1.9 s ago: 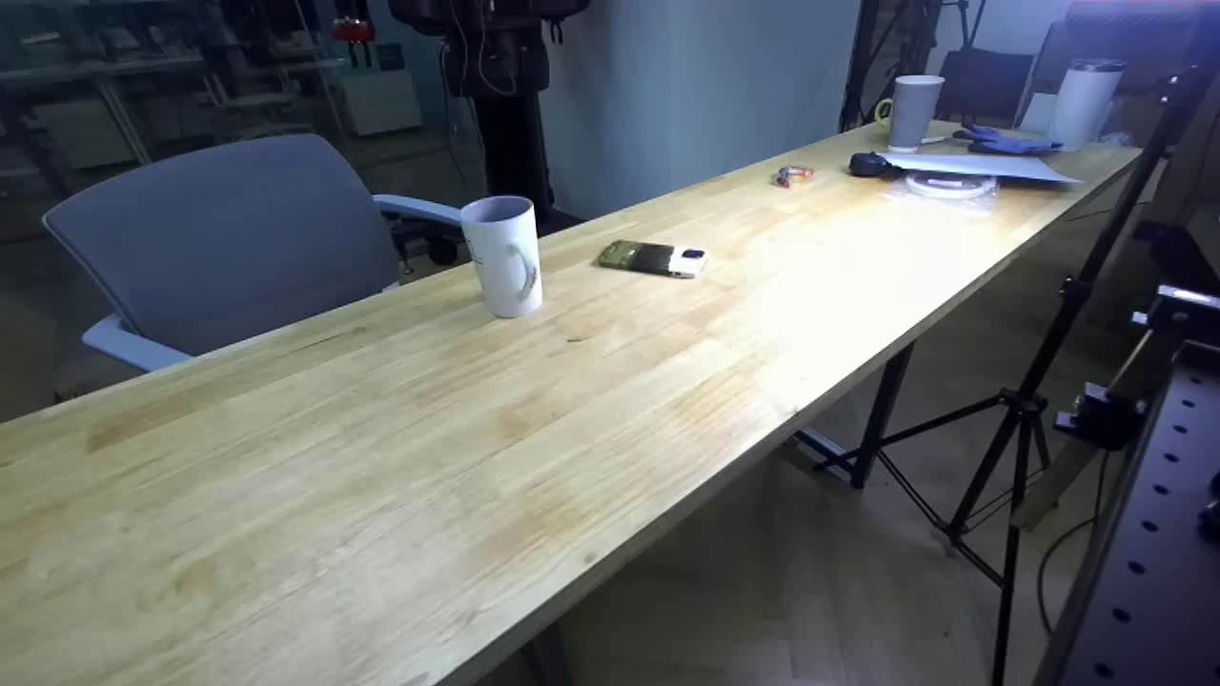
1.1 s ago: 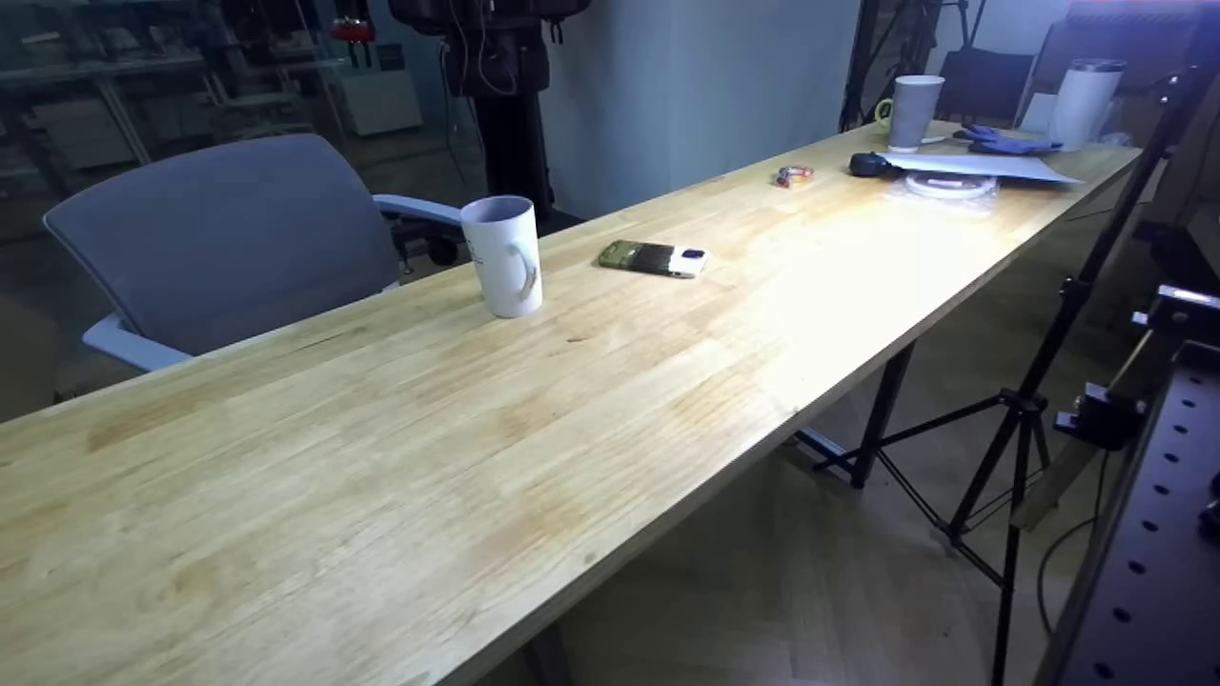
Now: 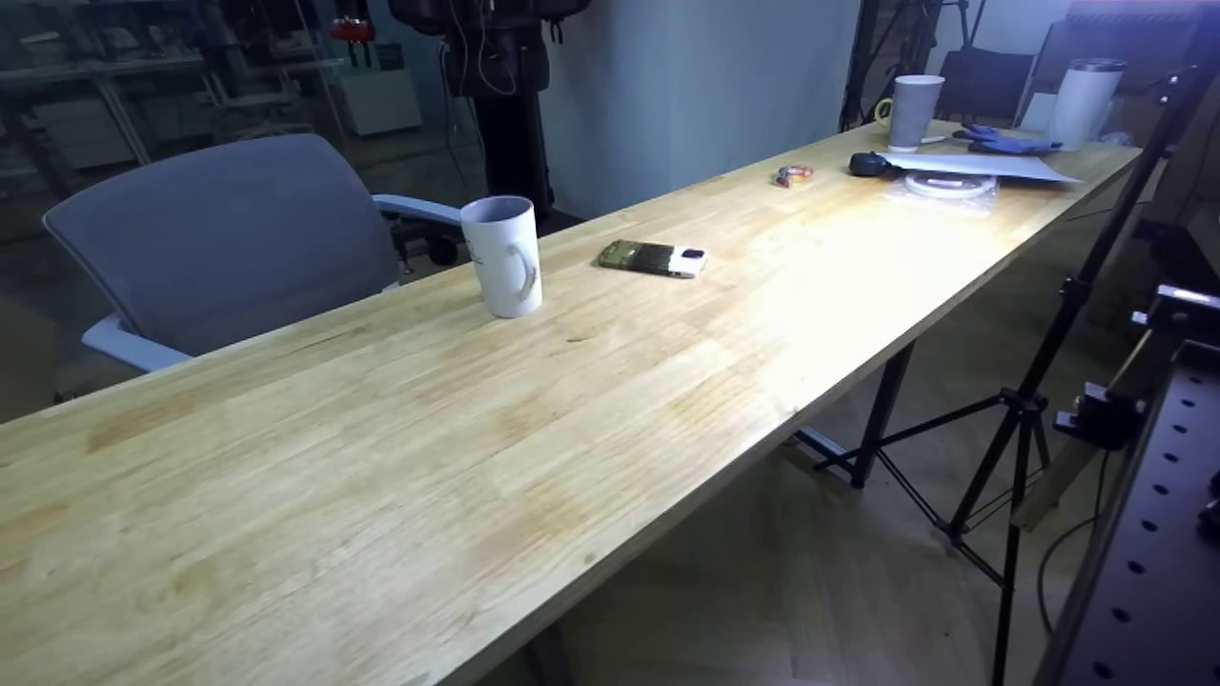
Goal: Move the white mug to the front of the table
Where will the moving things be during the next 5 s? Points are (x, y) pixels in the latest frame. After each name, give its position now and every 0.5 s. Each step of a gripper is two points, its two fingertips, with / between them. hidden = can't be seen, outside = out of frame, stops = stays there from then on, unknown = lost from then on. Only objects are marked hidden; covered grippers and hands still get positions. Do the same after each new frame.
gripper: outside outside outside (570, 13)/(494, 13) (499, 72)/(427, 90) (462, 93)/(392, 117) (449, 106)/(373, 120) (449, 111)/(372, 125) (450, 151)/(375, 169) (463, 186)/(390, 207) (482, 200)/(412, 223)

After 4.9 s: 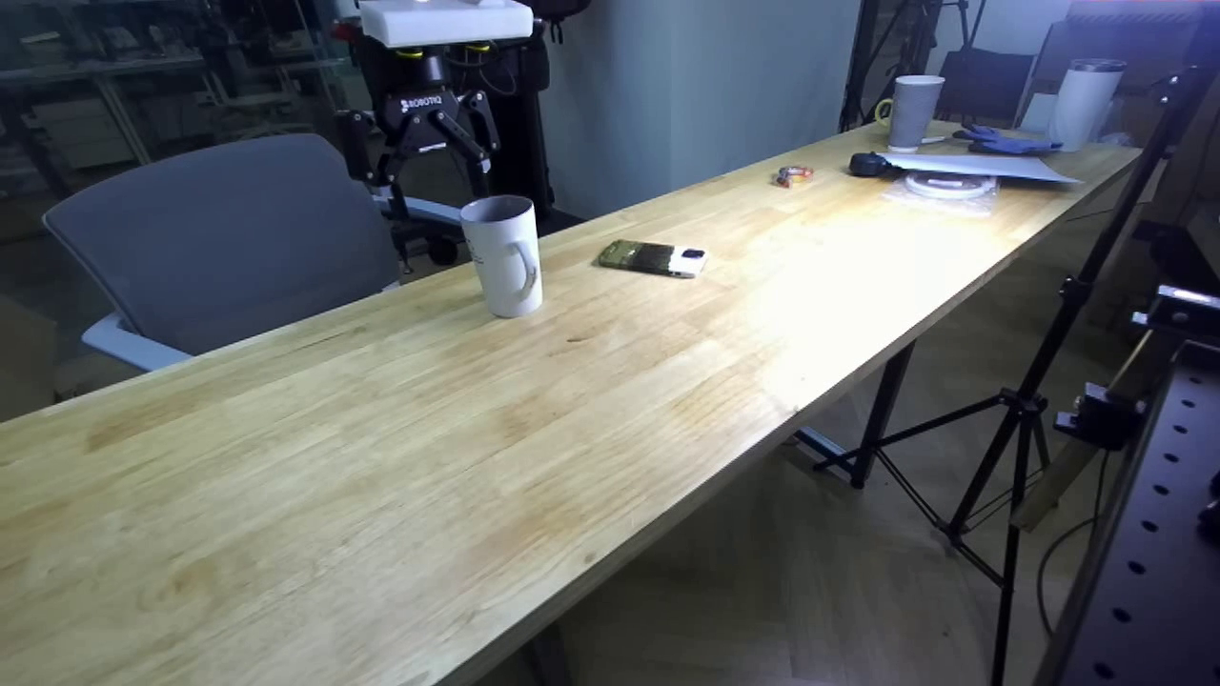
white mug: (503, 255) (503, 255) (503, 255) (516, 252) (517, 252) (518, 253) (518, 253) (529, 253) (529, 228) (525, 197) (513, 194)
gripper: (480, 199)/(408, 222) (502, 206)/(437, 230) (520, 219)/(457, 246) (521, 236)/(462, 268) (523, 242)/(465, 274) (521, 248)/(474, 275) (514, 260)/(495, 270) (512, 260)/(506, 263) (521, 244)/(515, 247) (506, 196)/(499, 199) (493, 197)/(486, 200)

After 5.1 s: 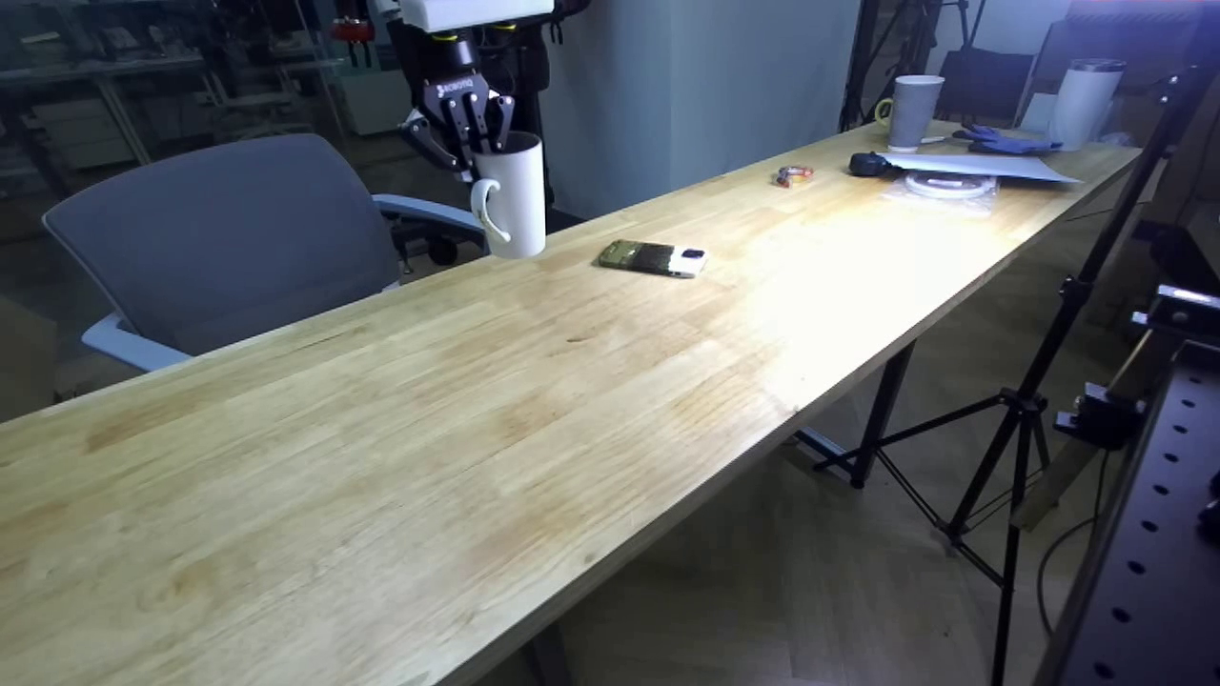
white mug: (511, 194) (513, 218) (531, 241) (560, 270) (591, 301) (621, 331) (623, 337) stops
gripper: (491, 199)/(484, 202) (490, 221)/(483, 225) (507, 242)/(499, 246) (540, 283)/(532, 288) (577, 326)/(569, 332) (600, 344)/(593, 351) (602, 351)/(594, 358) (598, 349)/(590, 355) (601, 352)/(593, 358) (605, 356)/(597, 362) (619, 332)/(587, 356)

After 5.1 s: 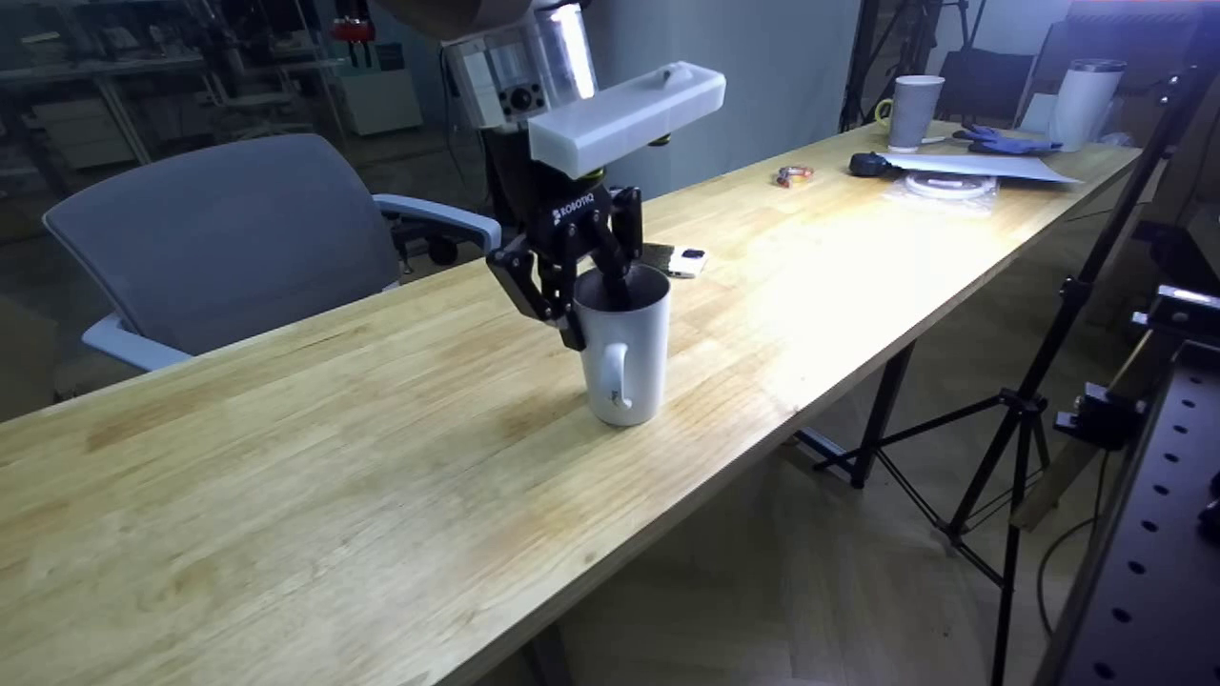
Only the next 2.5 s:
gripper: (619, 313)/(578, 343) (596, 231)/(526, 278) (560, 174)/(489, 216) (549, 118)/(478, 155) stops

